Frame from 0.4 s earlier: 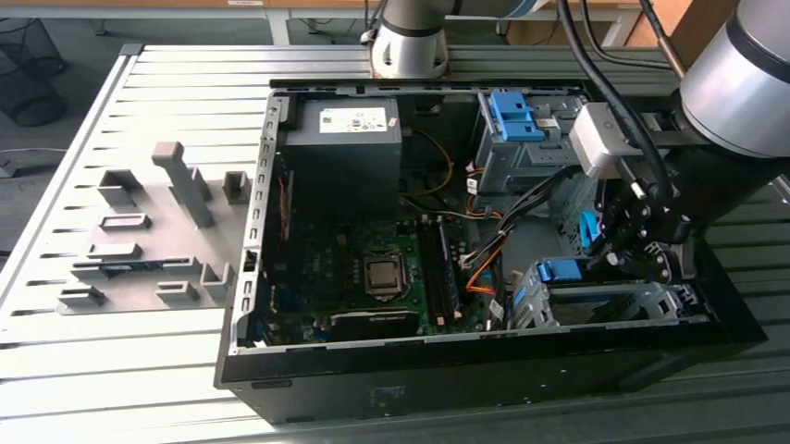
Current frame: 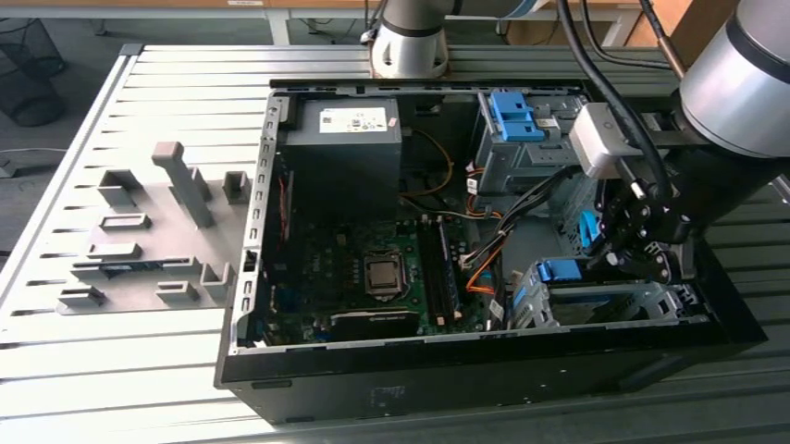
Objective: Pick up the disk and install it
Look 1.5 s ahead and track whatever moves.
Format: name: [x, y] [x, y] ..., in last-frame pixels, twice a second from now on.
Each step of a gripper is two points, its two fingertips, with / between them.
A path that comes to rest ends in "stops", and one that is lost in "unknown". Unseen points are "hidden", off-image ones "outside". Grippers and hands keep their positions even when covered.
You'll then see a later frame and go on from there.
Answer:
gripper: [602, 252]/[605, 258] [602, 251]/[605, 260] [604, 245]/[609, 257] [610, 238]/[615, 250]

